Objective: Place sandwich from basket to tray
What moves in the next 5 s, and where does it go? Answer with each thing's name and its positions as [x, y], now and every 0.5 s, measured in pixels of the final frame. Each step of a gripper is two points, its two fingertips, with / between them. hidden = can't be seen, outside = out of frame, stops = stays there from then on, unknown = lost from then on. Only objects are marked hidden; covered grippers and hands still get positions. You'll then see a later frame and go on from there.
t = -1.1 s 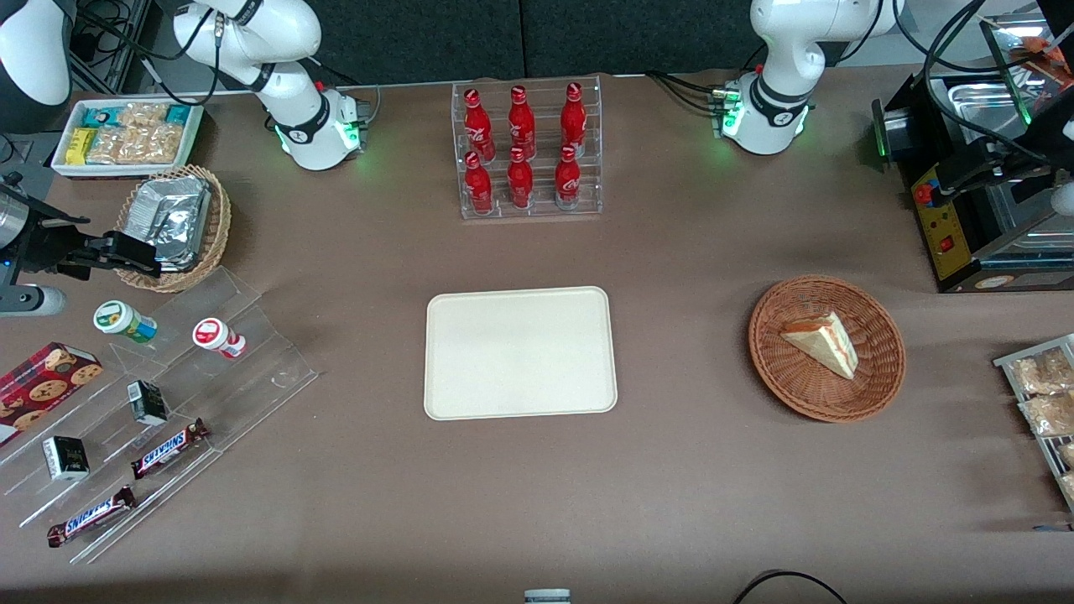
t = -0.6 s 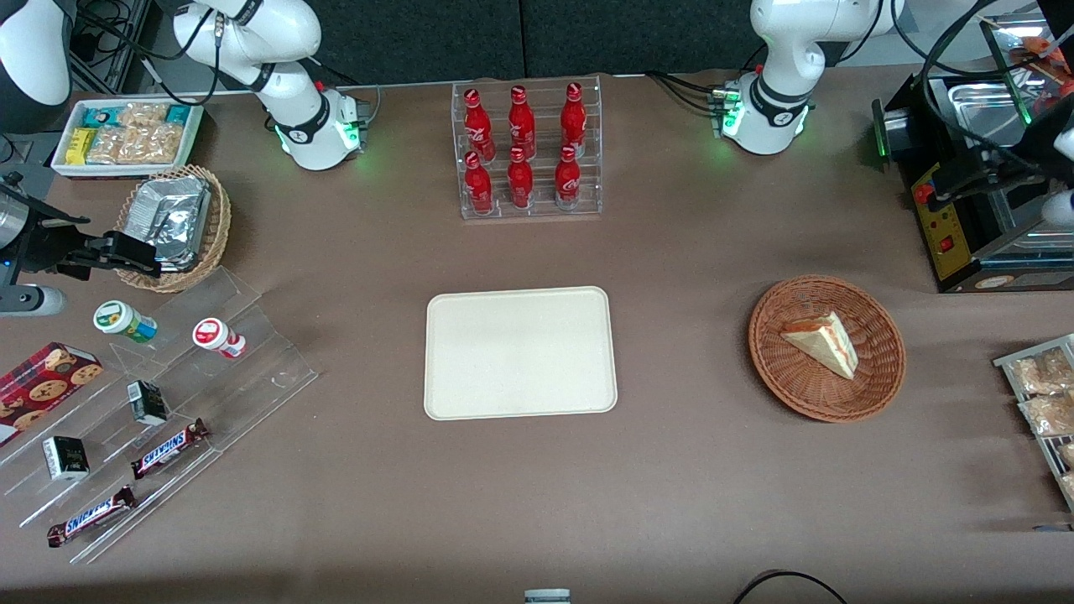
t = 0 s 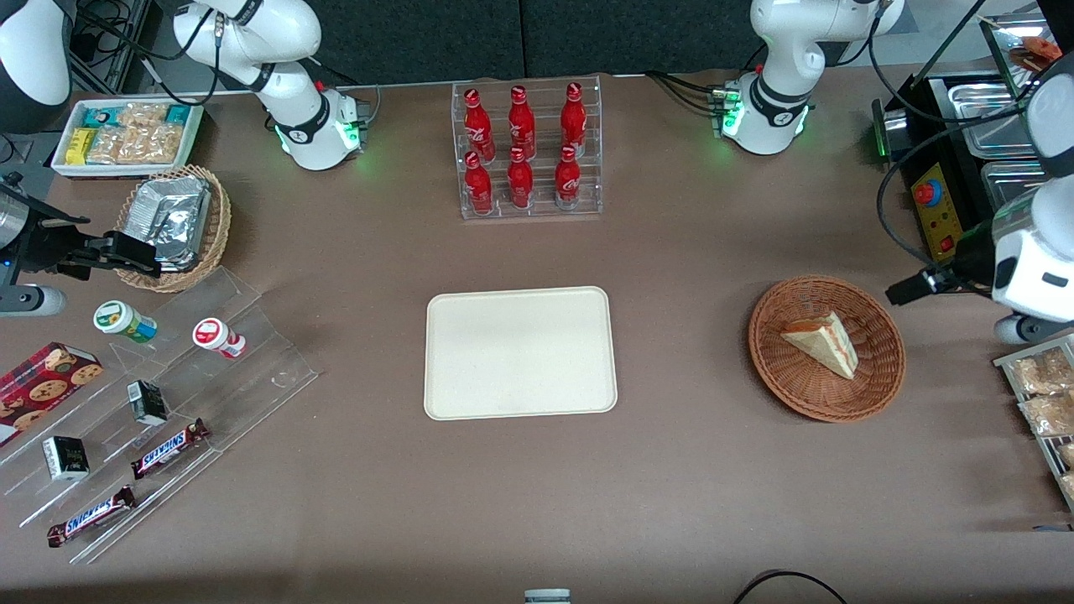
wrapped triangular sandwich: [824, 342] [824, 342] [824, 342] [824, 342] [824, 342] [824, 342] [830, 337] [836, 329] [804, 309] [676, 312] [586, 335]
gripper: [894, 297]/[948, 273] [865, 340]/[899, 302] [835, 340]/[860, 303] [833, 345]/[850, 306] [824, 345]/[839, 307] [815, 353]/[830, 318] [817, 346]/[823, 330] [833, 318]/[837, 309] [800, 293]/[806, 287] [664, 284]/[671, 280] [573, 314]/[580, 312]

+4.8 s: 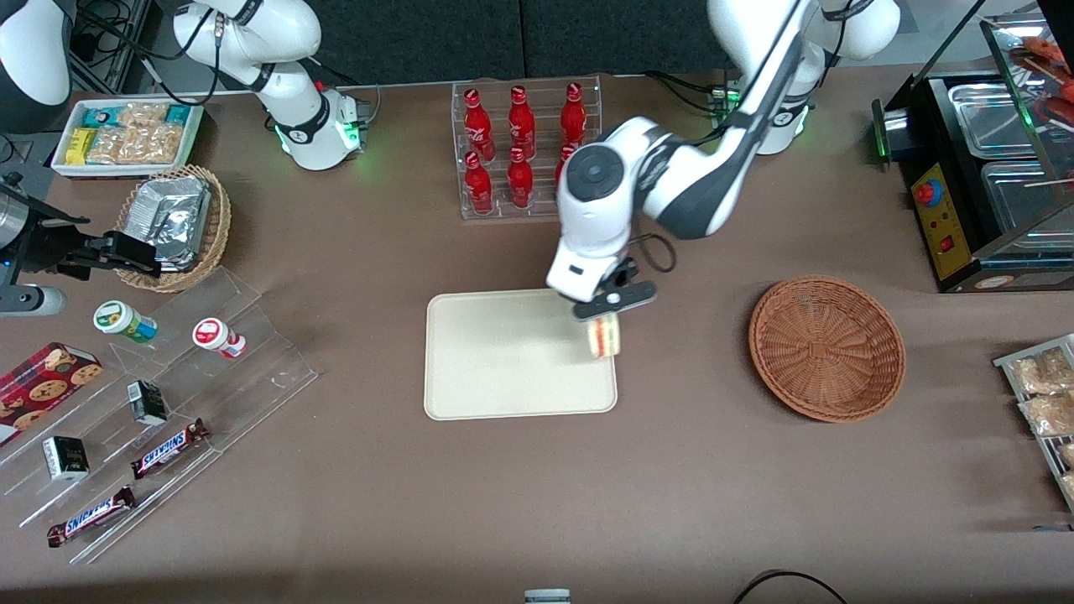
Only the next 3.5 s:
wrapped triangular sandwich: [602, 327] [563, 345] [553, 344] stops
gripper: [595, 301]/[603, 299] [558, 327]/[565, 326] [548, 329]/[555, 328] [532, 332]/[567, 326] [558, 308]/[611, 293] [666, 295]/[723, 265] [815, 242]/[884, 220] [892, 172]/[964, 164]

